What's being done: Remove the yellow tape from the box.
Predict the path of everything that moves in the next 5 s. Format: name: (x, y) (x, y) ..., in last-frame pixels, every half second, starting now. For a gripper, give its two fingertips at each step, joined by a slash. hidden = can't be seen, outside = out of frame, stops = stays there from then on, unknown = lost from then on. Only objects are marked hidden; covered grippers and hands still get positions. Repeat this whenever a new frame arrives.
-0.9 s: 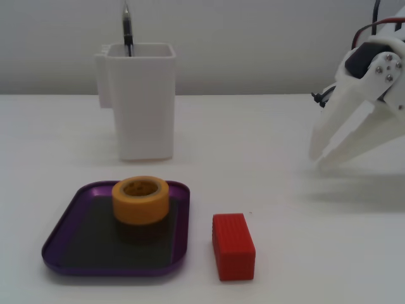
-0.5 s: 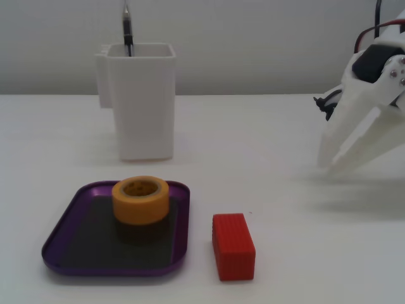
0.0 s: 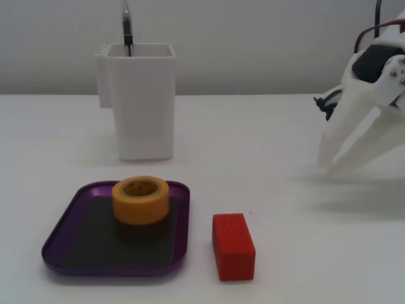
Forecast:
yellow tape roll: (140, 200) (140, 200) (140, 200) (140, 200) (140, 200) (140, 200) (140, 200) (146, 199) (124, 162) (165, 96) (230, 99)
white robot gripper: (321, 167)/(328, 174) (308, 88)/(314, 100) (198, 142)/(240, 154) (134, 174)/(193, 186) (142, 176)/(190, 186) (134, 176)/(180, 186) (136, 188)/(181, 196) (150, 195)/(182, 204) (134, 164)/(153, 177) (171, 95)/(197, 110) (237, 99)/(257, 120)

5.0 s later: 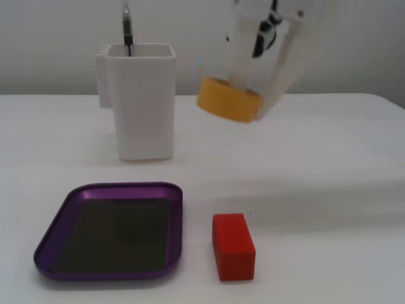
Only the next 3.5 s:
yellow tape roll: (230, 99) (267, 172) (267, 195) (264, 195) stops
white robot gripper: (237, 99)/(257, 120) (274, 172)/(292, 181) (256, 169)/(298, 180) (250, 94)/(300, 112) (277, 128)/(321, 152) (306, 157)/(335, 178) (325, 171)/(336, 179) (325, 171)/(336, 179)

